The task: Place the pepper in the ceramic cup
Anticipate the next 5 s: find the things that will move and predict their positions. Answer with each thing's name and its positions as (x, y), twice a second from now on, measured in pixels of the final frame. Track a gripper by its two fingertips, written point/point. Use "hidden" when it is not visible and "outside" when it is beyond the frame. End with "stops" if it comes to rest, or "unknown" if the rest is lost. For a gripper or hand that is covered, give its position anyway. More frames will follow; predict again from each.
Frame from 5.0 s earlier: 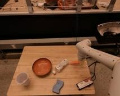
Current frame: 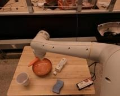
orange pepper: (34, 61) (32, 63) (30, 65) (28, 67) (27, 69) (25, 71) (23, 72) (21, 74) (19, 76) (18, 77) (19, 78)
robot's right gripper: (39, 60)/(38, 59) (34, 62)/(33, 62) (29, 65)/(28, 64) (25, 67)/(24, 67) (22, 70)/(21, 69) (21, 71)/(20, 71) (21, 73)/(20, 72) (22, 74)/(20, 73) (22, 74)/(21, 74) (23, 75)/(20, 74) (24, 75)/(20, 74)

